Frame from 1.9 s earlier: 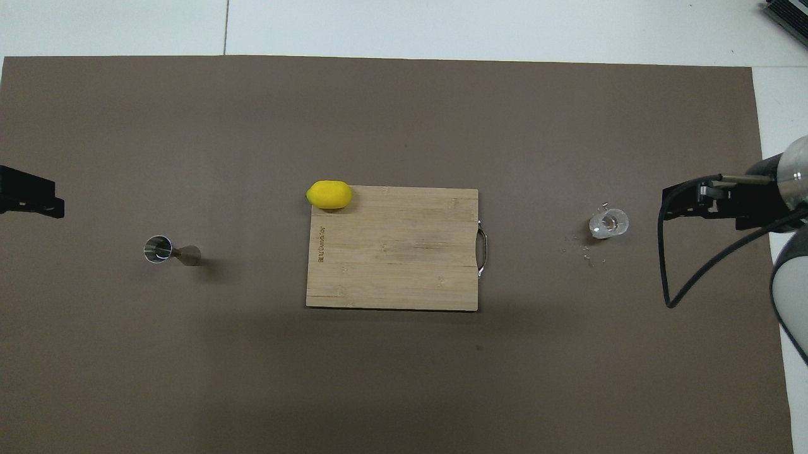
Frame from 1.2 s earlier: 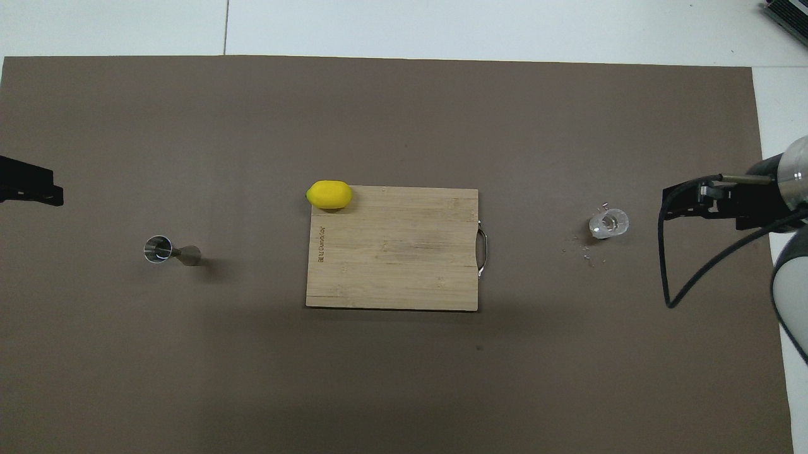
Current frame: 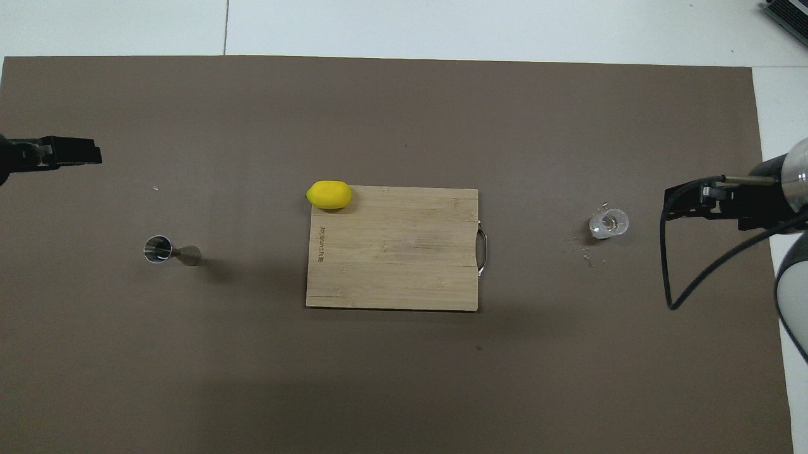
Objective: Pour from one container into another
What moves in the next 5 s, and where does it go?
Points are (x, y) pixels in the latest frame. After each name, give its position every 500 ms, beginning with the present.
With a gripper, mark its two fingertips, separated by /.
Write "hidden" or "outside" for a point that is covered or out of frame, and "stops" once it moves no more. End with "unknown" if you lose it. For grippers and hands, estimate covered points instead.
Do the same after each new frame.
robot's left gripper: (93, 153)/(25, 162) (79, 127)/(15, 140) (120, 107)/(61, 117) (168, 131)/(114, 142) (205, 176)/(150, 182) (199, 182)/(153, 184) (174, 198)/(147, 184) (153, 217)/(143, 179) (150, 244)/(152, 197) (137, 267)/(136, 217) (158, 279)/(157, 230)

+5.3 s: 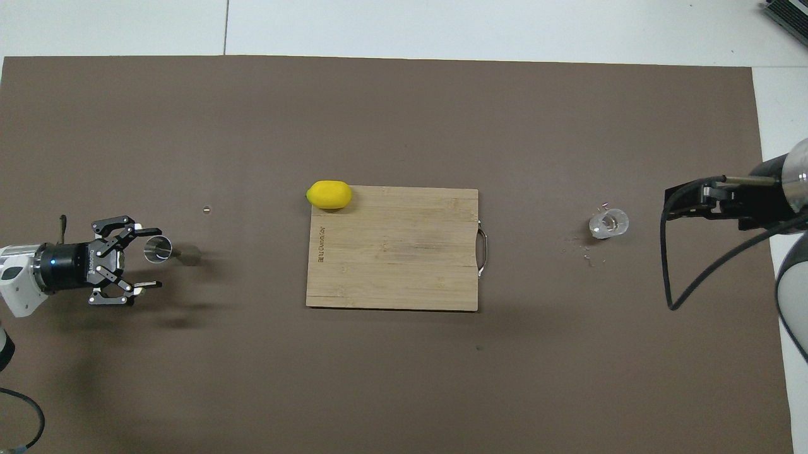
metal jigger: (172, 251) (172, 251) (172, 251) (175, 247) (197, 239) (254, 238) (316, 242) (381, 238) (417, 243) (434, 240) (433, 236)
robot's left gripper: (159, 280)/(159, 232) (158, 277)/(157, 231) (163, 266)/(162, 235) (163, 260)/(161, 234) (189, 247)/(189, 221) (239, 249)/(242, 221) (319, 253)/(321, 226) (401, 248)/(398, 221) (447, 259)/(440, 233) (440, 252)/(433, 227) (430, 260)/(415, 214)
robot's right gripper: (740, 221)/(669, 212) (740, 221)/(669, 212) (740, 221)/(669, 212) (740, 221)/(669, 212) (740, 221)/(669, 212) (740, 221)/(669, 212) (740, 221)/(669, 212) (745, 221)/(674, 212) (750, 223)/(679, 209) (741, 226)/(678, 193) (706, 238)/(668, 186)

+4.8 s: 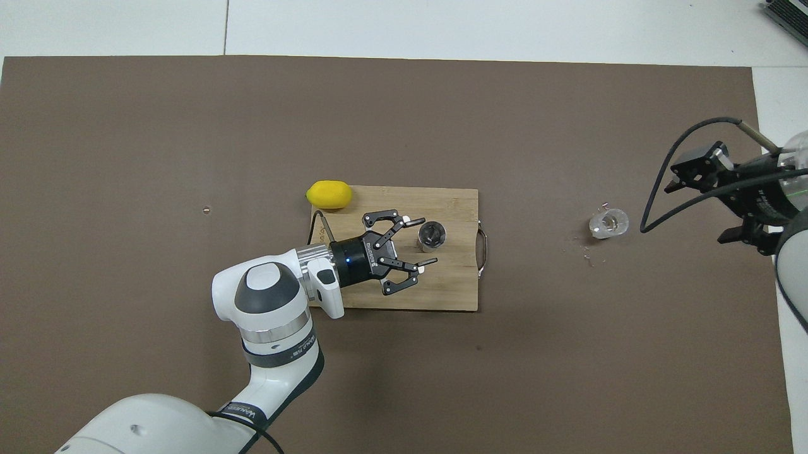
small clear glass: (609, 224) (609, 224) (609, 224) (609, 224) (609, 224) (609, 224) (607, 223) (591, 211) (539, 208) (490, 207) (459, 212)
robot's left gripper: (436, 254)/(425, 220) (418, 252)/(403, 207) (375, 245)/(364, 198) (290, 261)/(289, 213) (186, 270)/(197, 220) (123, 256)/(141, 204) (91, 242)/(100, 187) (58, 220)/(41, 174) (58, 209)/(12, 185) (45, 215)/outside (37, 212)/outside
robot's right gripper: (722, 234)/(672, 188) (685, 236)/(662, 183) (663, 232)/(649, 185) (648, 243)/(638, 199) (635, 243)/(625, 201) (615, 245)/(609, 204) (607, 234)/(604, 212) (593, 223)/(590, 199) (532, 220)/(530, 195) (492, 221)/(491, 195) (468, 225)/(466, 198)

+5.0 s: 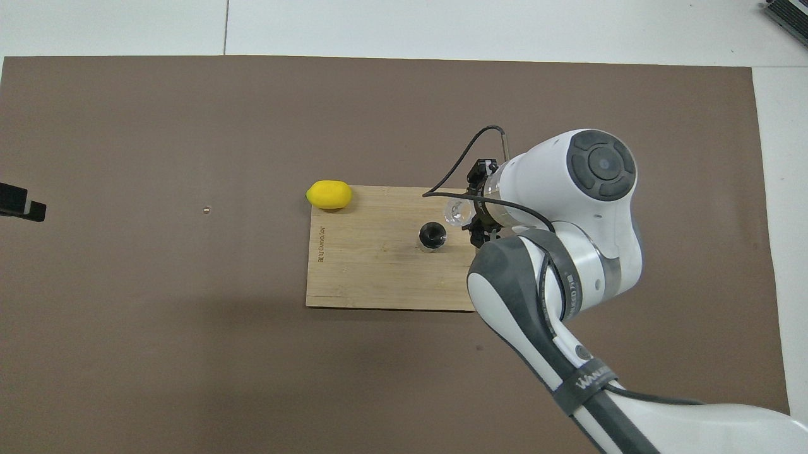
small clear glass: (460, 212) (447, 219) hidden hidden hidden hidden hidden hidden (482, 214) (553, 202) (590, 210)
robot's left gripper: (37, 212)/outside (51, 211)/outside (41, 208)/outside (39, 201)/outside (41, 197)/outside (46, 185)/outside (51, 189)/outside (54, 197)/outside stops
robot's right gripper: (468, 225)/(467, 198) (461, 231)/(455, 205) (469, 235)/(459, 210) (470, 231)/(458, 207) (469, 230)/(455, 206) (472, 232)/(459, 208) (469, 233)/(457, 208) (466, 239)/(456, 213) (489, 228)/(482, 203) (565, 212)/(560, 188) (594, 223)/(589, 200)

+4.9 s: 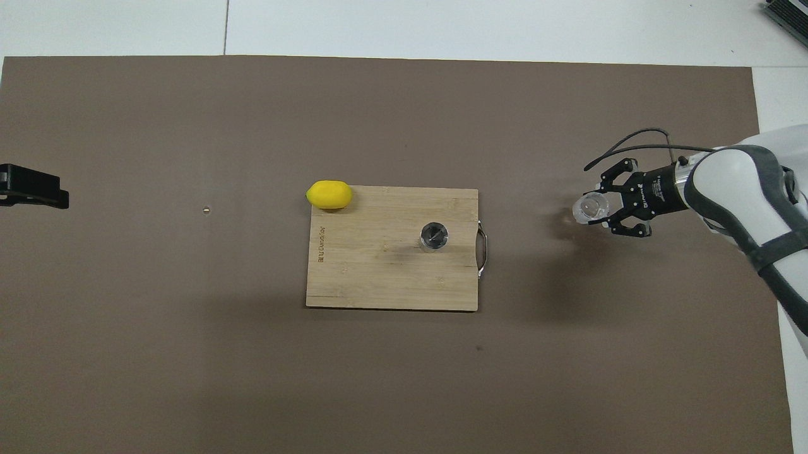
robot's right gripper: (591, 220)/(586, 196) (590, 229)/(587, 206) (600, 238)/(596, 203) (629, 234)/(624, 188) (636, 254)/(609, 214) (639, 225)/(591, 213) (686, 201)/(624, 192) (741, 210)/(666, 201) (743, 222)/(668, 216) (739, 228)/(664, 224) (737, 229)/(663, 225)

